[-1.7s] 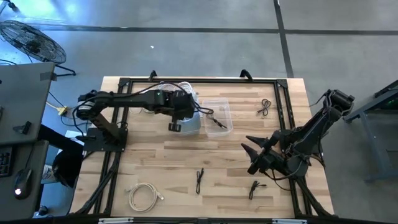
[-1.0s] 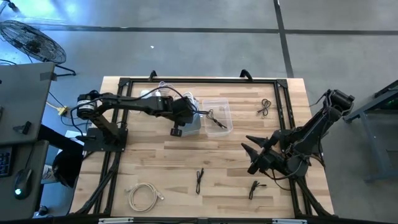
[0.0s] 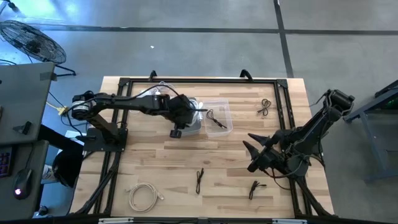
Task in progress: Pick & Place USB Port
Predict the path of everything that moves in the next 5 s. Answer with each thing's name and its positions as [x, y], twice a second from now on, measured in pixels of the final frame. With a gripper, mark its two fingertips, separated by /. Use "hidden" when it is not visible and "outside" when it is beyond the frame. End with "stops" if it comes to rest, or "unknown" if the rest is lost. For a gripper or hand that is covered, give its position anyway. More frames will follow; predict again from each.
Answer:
robot's left gripper: [190, 124]/[190, 127] [189, 124]/[188, 127] [189, 117]/[188, 126] [200, 119]/[196, 129] [194, 121]/[191, 133] [188, 127]/[185, 139] [187, 127]/[185, 139] [187, 128]/[185, 140] [187, 131]/[184, 142] stops
robot's right gripper: [243, 141]/[248, 135] [243, 141]/[248, 135] [243, 141]/[248, 135] [247, 131]/[252, 124] [261, 105]/[268, 100] [269, 98]/[275, 94] [283, 79]/[291, 76] [296, 67]/[304, 65] [287, 53]/[297, 52] [289, 44]/[297, 42] [265, 57]/[271, 55]

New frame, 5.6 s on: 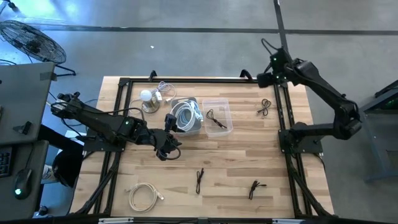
looped black USB cable: [265, 107] [265, 107] [265, 107] [265, 107] [265, 107] [265, 107] [266, 108] [259, 107] [241, 114] [227, 120] [219, 122]
robot's left gripper: [185, 132]/[182, 143] [185, 132]/[182, 143] [185, 132]/[182, 143] [185, 132]/[182, 143] [185, 132]/[182, 143] [184, 133]/[180, 144] [184, 134]/[181, 145] [184, 133]/[182, 143] [185, 122]/[186, 133] stops
robot's right gripper: [267, 80]/[272, 79] [266, 101]/[271, 100] [262, 107]/[266, 106] [264, 106]/[269, 106] [264, 109]/[269, 109] [266, 110]/[268, 110] [269, 112]/[269, 112] [266, 109]/[267, 109] [243, 118]/[243, 118] [231, 119]/[231, 118] [223, 122]/[223, 122]

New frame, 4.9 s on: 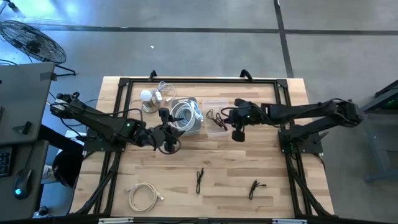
bundled black USB cable: [255, 189] [255, 189] [255, 189] [255, 189] [255, 189] [255, 189] [255, 189] [254, 189] [251, 187] [244, 183] [230, 149]
robot's left gripper: [184, 119]/[185, 130] [185, 124]/[185, 135] [185, 133]/[183, 144] [184, 129]/[182, 140] [184, 131]/[183, 142] [190, 138]/[189, 149] [191, 138]/[190, 149] [191, 138]/[190, 149] [191, 138]/[189, 149] [191, 138]/[189, 149] [190, 130]/[189, 142]
robot's right gripper: [224, 121]/[224, 121] [220, 122]/[221, 119] [227, 132]/[227, 127] [246, 160]/[244, 155] [256, 179]/[253, 173] [261, 192]/[257, 186] [258, 190]/[254, 184] [255, 189]/[251, 183] [256, 191]/[253, 185] [248, 182]/[247, 181] [230, 155]/[230, 153]

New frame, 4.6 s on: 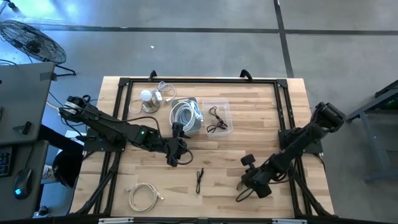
bundled black USB cable: [243, 182] [227, 141] [214, 117] stops
robot's left gripper: [191, 138]/[189, 149] [188, 127]/[188, 139] [183, 123]/[183, 135] [181, 121]/[180, 134] [182, 128]/[180, 140] [186, 137]/[182, 149] [173, 128]/[172, 140] [149, 124]/[149, 137] [143, 143]/[141, 155] [139, 174]/[134, 185] [141, 179]/[139, 191]
robot's right gripper: [246, 180]/[245, 179] [226, 144]/[226, 143] [215, 115]/[215, 114] [214, 117]/[215, 116] [215, 120]/[217, 116] [213, 128]/[214, 123] [215, 143]/[215, 138] [215, 145]/[215, 140] [215, 145]/[215, 140] [215, 146]/[215, 141] [216, 150]/[216, 145]

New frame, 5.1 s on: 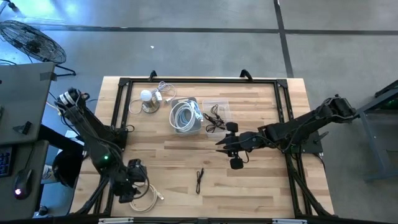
beige coiled cable: [144, 197] [144, 197] [144, 197] [144, 197] [144, 197] [144, 197] [143, 197] [143, 191] [151, 174] [159, 157] [164, 131]
robot's left gripper: [142, 182]/[140, 194] [147, 187]/[143, 199] [150, 187]/[146, 199] [143, 187]/[141, 198] [140, 184]/[139, 195] [142, 179]/[141, 190] [140, 180]/[140, 191] [142, 181]/[142, 182] [154, 173]/[154, 174] [159, 144]/[159, 145] [162, 115]/[162, 116]
robot's right gripper: [216, 150]/[216, 145] [217, 152]/[216, 147] [217, 152]/[216, 147] [217, 152]/[216, 147] [217, 152]/[217, 147] [218, 155]/[217, 149] [218, 155]/[217, 149] [218, 155]/[217, 149] [218, 155]/[217, 149] [219, 158]/[218, 153] [222, 167]/[221, 161]

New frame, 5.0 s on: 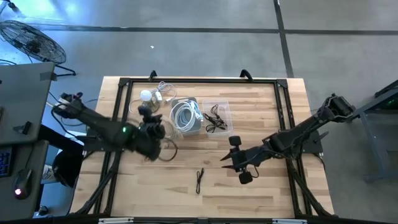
beige coiled cable: [164, 131] [184, 113] [183, 115] stops
robot's left gripper: [162, 115]/[162, 116] [180, 102]/[180, 104] [184, 103]/[184, 104] [184, 104]/[184, 105] [186, 105]/[186, 107] [186, 104]/[186, 109] [187, 102]/[187, 107] [179, 109]/[178, 114] [168, 122]/[167, 127] [162, 125]/[161, 131] [162, 126]/[161, 131]
robot's right gripper: [222, 167]/[221, 161] [224, 170]/[223, 164] [227, 170]/[225, 165] [226, 167]/[225, 161] [225, 166]/[224, 161] [225, 166]/[224, 161] [225, 167]/[224, 161] [227, 173]/[225, 167] [218, 178]/[214, 170] [213, 182]/[207, 175] [211, 182]/[205, 175]

